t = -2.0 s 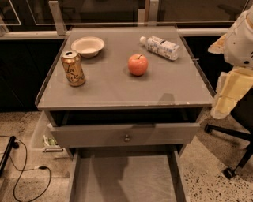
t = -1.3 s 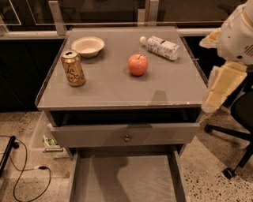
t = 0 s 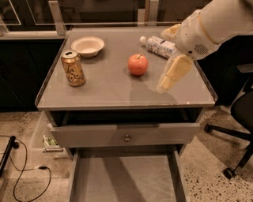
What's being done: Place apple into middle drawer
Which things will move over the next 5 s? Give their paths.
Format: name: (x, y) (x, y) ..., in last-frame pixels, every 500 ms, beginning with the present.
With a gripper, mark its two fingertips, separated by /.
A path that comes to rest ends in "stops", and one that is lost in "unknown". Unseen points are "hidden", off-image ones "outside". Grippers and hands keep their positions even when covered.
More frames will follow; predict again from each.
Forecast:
red apple: (138, 65) (138, 65) (138, 65) (138, 65) (138, 65) (138, 65) (138, 65) (137, 65) (137, 65) (141, 65) (144, 66)
robot gripper with yellow fingers: (161, 90)/(162, 35) (149, 91)/(160, 44) (142, 84)/(157, 46) (138, 82)/(154, 48) (135, 79)/(151, 48) (133, 76)/(148, 48) (132, 75)/(145, 51) (133, 71)/(140, 55) (132, 71)/(140, 54) (136, 72)/(144, 54) (139, 74)/(147, 54)

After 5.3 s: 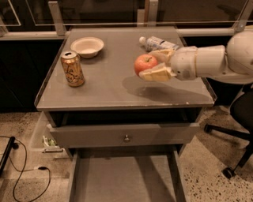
red apple: (146, 66) (160, 80) (174, 94) (181, 122) (183, 151) (171, 157) (166, 160) (165, 161) (160, 170) (154, 179) (149, 178)
robot gripper with yellow fingers: (141, 75)/(149, 54) (155, 90)/(163, 67) (168, 105)/(177, 80) (175, 135)/(185, 106) (177, 166)/(186, 135) (167, 171)/(172, 142) (162, 173)/(166, 145) (161, 174)/(165, 146) (157, 183)/(160, 156) (152, 191)/(154, 166) (147, 190)/(150, 166)

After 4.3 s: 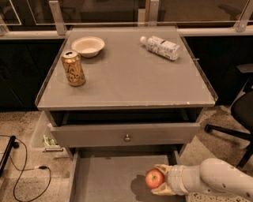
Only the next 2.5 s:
red apple: (155, 179) (151, 178) (146, 178) (143, 178) (143, 178) (142, 180)
robot gripper with yellow fingers: (153, 191)/(156, 166) (149, 190)/(151, 166) (144, 189)/(147, 167) (141, 188)/(144, 167) (141, 188)/(144, 167) (141, 190)/(143, 169)

